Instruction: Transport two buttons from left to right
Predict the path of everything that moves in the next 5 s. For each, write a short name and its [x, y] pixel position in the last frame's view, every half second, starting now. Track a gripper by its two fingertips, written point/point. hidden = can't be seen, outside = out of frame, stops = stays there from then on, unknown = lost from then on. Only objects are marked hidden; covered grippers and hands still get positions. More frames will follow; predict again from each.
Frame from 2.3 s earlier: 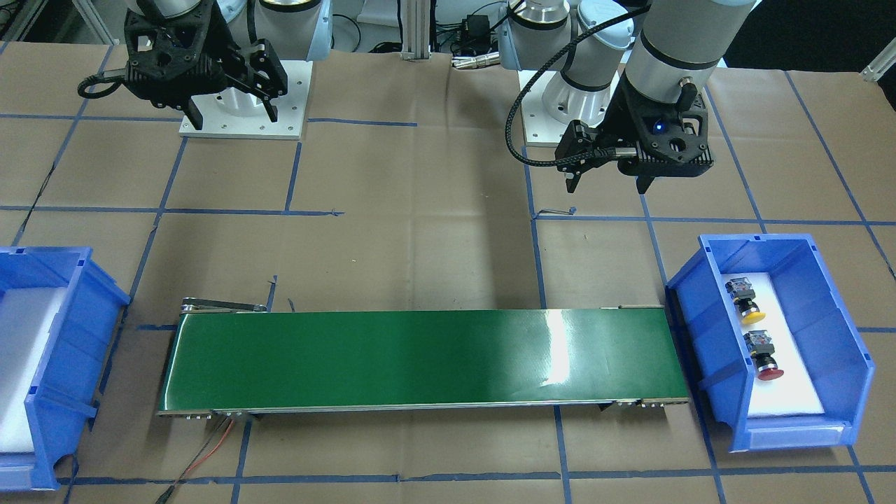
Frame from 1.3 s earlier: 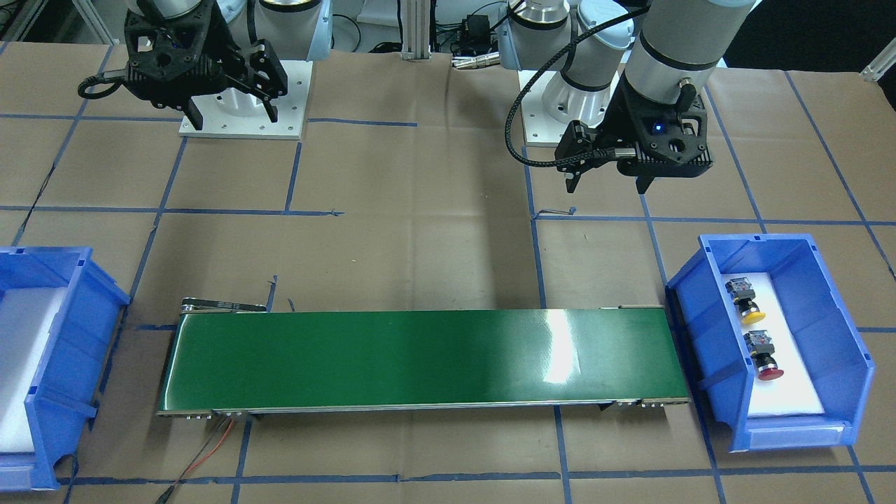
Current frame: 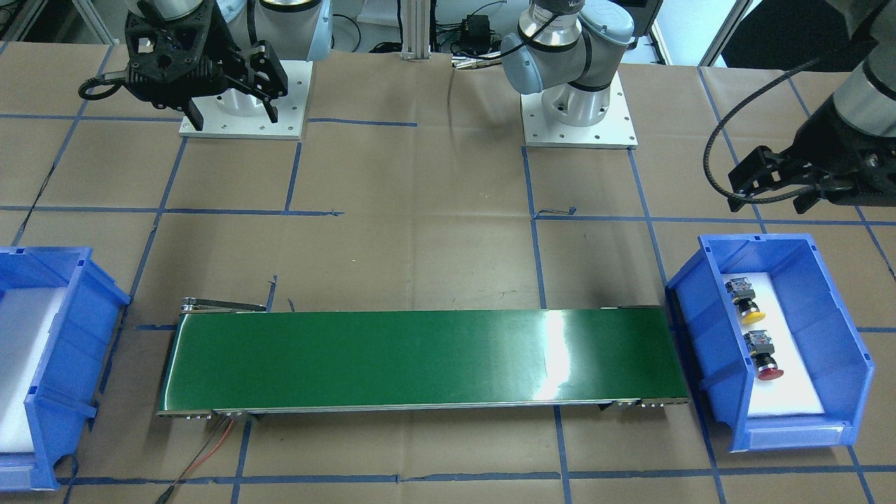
yellow push button: [745, 300] [745, 300] [745, 300] [745, 300] [745, 300] [745, 300] [748, 299] [755, 297] [784, 286] [811, 281] [759, 300]
robot's left gripper: [796, 209]/[736, 207] [855, 199]/[799, 197] [860, 222]/[806, 221] [831, 264]/[779, 263] [796, 292]/[747, 292] [774, 306]/[727, 306] [761, 309]/[721, 308] [752, 309]/[734, 309] [784, 302]/[766, 302] [825, 291]/[805, 290] [779, 314]/[756, 313]

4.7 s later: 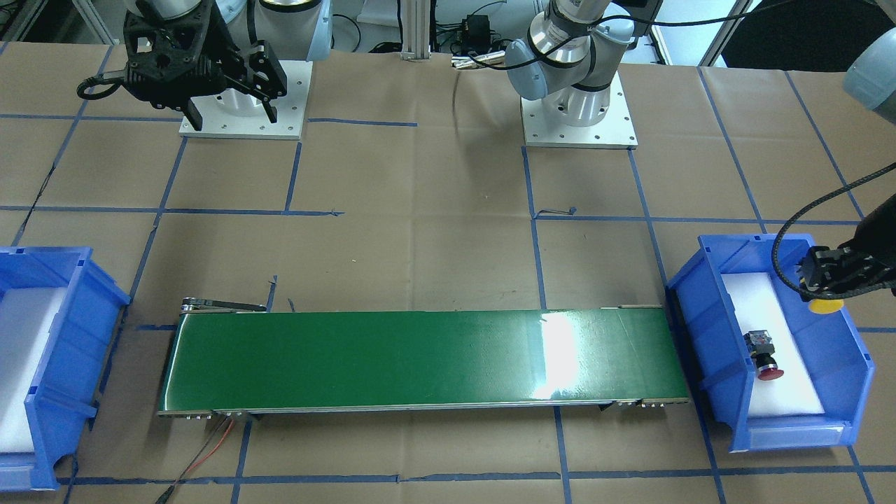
yellow push button: [819, 281] [714, 313] [632, 338] [610, 344] [591, 349] [580, 350] [566, 350] [552, 350] [538, 350] [525, 351] [512, 351]
robot's left gripper: [822, 300]/[800, 299] [724, 321]/[702, 321] [643, 348]/[622, 349] [607, 357]/[588, 360] [601, 357]/[582, 360] [636, 353]/[583, 360] [678, 327]/[614, 335] [746, 332]/[678, 335] [844, 338]/[780, 338] [884, 331]/[824, 329] [860, 352]/[804, 350]

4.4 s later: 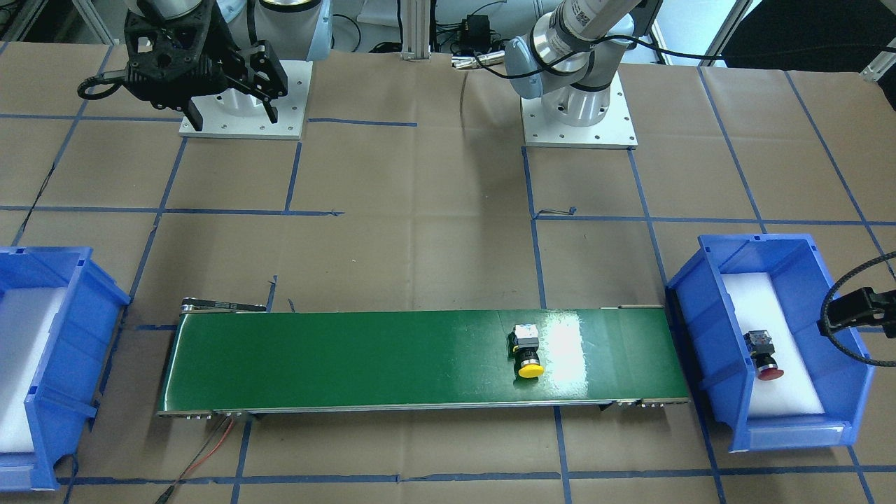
yellow push button: [526, 351] [514, 351] [502, 351] [489, 351] [472, 351] [458, 352] [444, 353] [430, 353] [417, 353] [405, 353] [394, 353]
red push button: [763, 354] [763, 354] [763, 354] [763, 354] [763, 354] [774, 351] [785, 348] [811, 330] [812, 316] [734, 325] [656, 334]
robot's left gripper: [884, 331]/[824, 329] [865, 348]/[809, 346] [831, 361]/[776, 360] [803, 362]/[752, 361] [783, 364]/[735, 364] [774, 367]/[746, 366] [785, 367]/[766, 367] [824, 341]/[803, 341] [833, 330]/[811, 329] [733, 343]/[710, 343] [643, 349]/[621, 349]

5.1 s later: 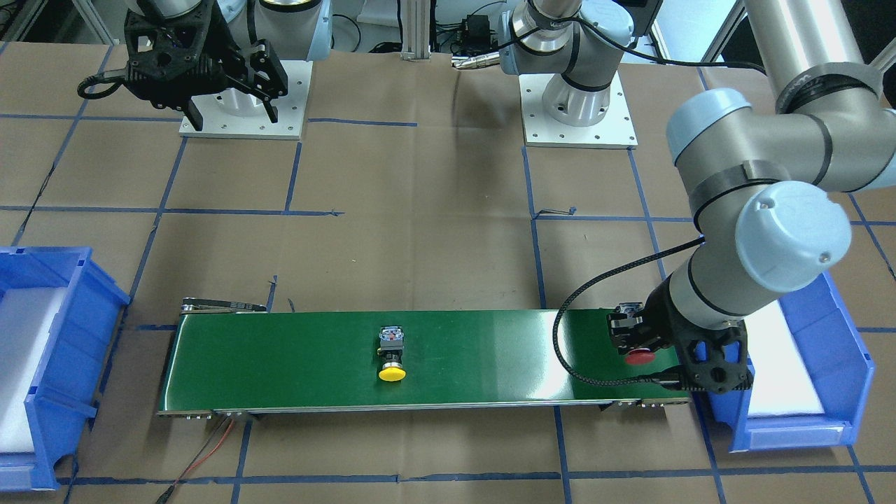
yellow push button: [391, 353] [375, 353] [359, 354] [343, 354] [327, 354] [311, 354] [296, 355] [281, 356] [272, 356] [218, 345] [144, 329]
red push button: [634, 336] [629, 339] [623, 343] [616, 346] [600, 349] [585, 350] [570, 350] [555, 350] [540, 351] [526, 351] [512, 351]
robot's left gripper: [638, 355]/[616, 355] [636, 360]/[616, 360] [630, 358]/[611, 358] [632, 357]/[604, 358] [662, 354]/[606, 356] [678, 285]/[616, 287] [672, 213]/[609, 216] [650, 205]/[585, 206] [643, 202]/[579, 201] stops
robot's right gripper: [273, 122]/[204, 129] [273, 126]/[205, 133] [275, 135]/[208, 142] [275, 179]/[208, 187] [271, 268]/[202, 276] [279, 340]/[214, 344] [294, 365]/[233, 366] [306, 359]/[250, 357] [303, 360]/[254, 357] [257, 359]/[231, 357] [169, 337]/[140, 334]

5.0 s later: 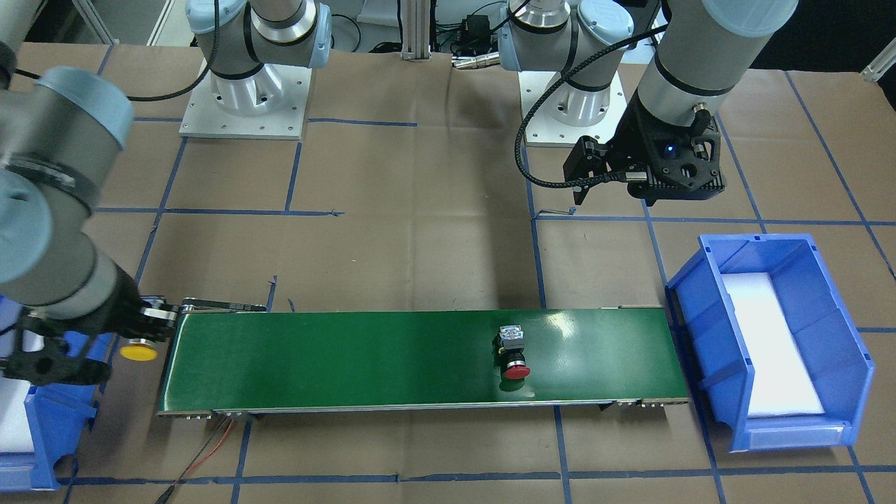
yellow push button: [144, 329] hidden hidden hidden [42, 318] stops
red push button: [512, 351] [499, 352] [485, 353] [474, 353] [462, 353] [448, 353] [432, 354] [417, 354] [402, 354] [384, 354] [369, 355]
robot's right gripper: [169, 337]/[140, 334] [9, 304]/outside outside [37, 324]/[11, 323] [61, 326]/[37, 326] [67, 327]/[21, 326] [20, 329]/outside [4, 313]/outside [137, 307]/[61, 304] [248, 292]/[177, 287] [265, 294]/[197, 289]

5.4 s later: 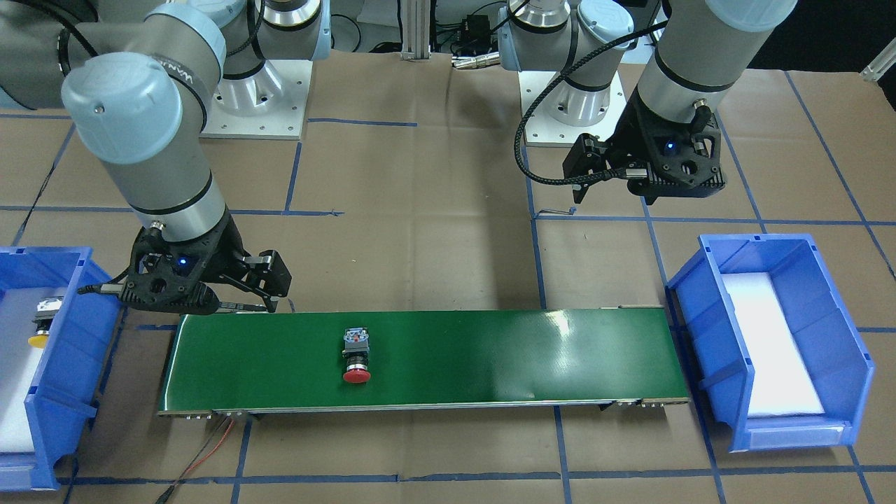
red push button: [356, 356] [342, 356] [329, 356] [316, 356] [303, 357] [285, 355] [265, 351] [151, 349] [94, 352] [47, 356] [0, 360]
robot's right gripper: [272, 307]/[205, 302] [285, 324]/[222, 320] [300, 341]/[240, 339] [311, 354]/[254, 353] [315, 358]/[260, 357] [311, 356]/[262, 354] [275, 344]/[250, 343] [176, 342]/[146, 341] [34, 341]/[1, 344] outside [6, 366]/outside

